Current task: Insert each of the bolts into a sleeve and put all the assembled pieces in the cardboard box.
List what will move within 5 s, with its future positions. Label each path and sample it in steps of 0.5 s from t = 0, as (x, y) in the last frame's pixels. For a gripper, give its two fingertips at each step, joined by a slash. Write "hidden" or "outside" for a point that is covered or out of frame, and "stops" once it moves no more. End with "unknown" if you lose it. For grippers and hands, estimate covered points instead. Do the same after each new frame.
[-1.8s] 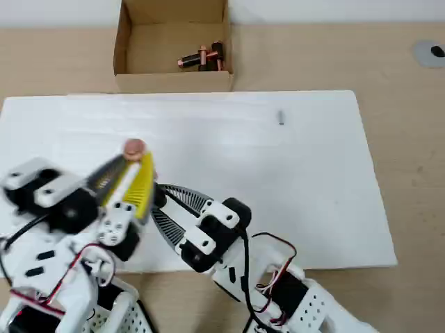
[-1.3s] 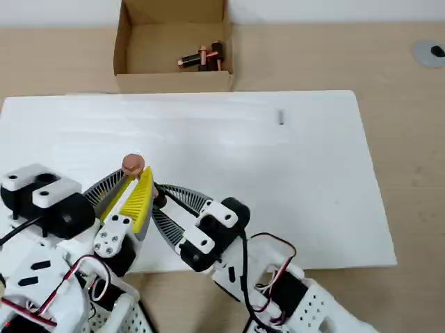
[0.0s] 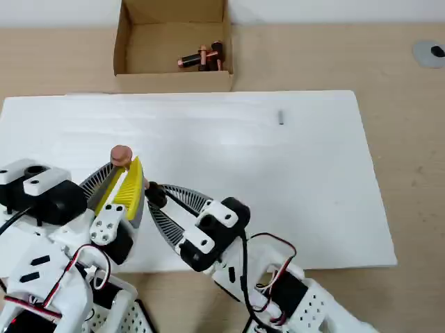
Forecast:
copper bolt: (131, 167) (138, 174) (147, 182) (174, 177) (212, 103) hidden hidden hidden hidden hidden (184, 58)
black sleeve: (156, 195) (157, 196) (158, 196) (175, 178) (211, 103) hidden hidden hidden hidden hidden (186, 65)
left gripper: (119, 161)/(138, 157) (126, 168)/(145, 164) (136, 176)/(154, 173) (132, 193)/(159, 195) (95, 189)/(115, 191) (52, 190)/(59, 189) (51, 205)/(57, 204) (54, 215)/(60, 215) (54, 216)/(60, 216) (49, 219)/(54, 219) (42, 225)/(48, 225)
right gripper: (148, 201)/(161, 185) (150, 202)/(161, 185) (152, 203)/(161, 185) (168, 183)/(181, 168) (200, 107)/(219, 97) (207, 20)/(228, 13) (197, 28)/(215, 24) (187, 46)/(202, 42) (177, 55)/(194, 51) (182, 46)/(205, 41) (204, 53)/(229, 46)

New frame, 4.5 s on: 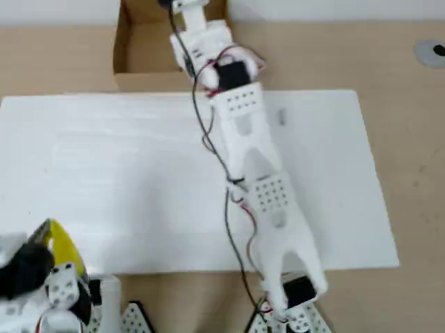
left gripper: (49, 219)/(54, 219) (42, 225)/(48, 225) (53, 187)/(59, 187) (71, 203)/(79, 202) (84, 219)/(91, 217) stops
right gripper: (182, 46)/(205, 41) (204, 53)/(229, 46) (240, 74)/(270, 65) (250, 160)/(275, 152) (251, 210)/(271, 204) stops

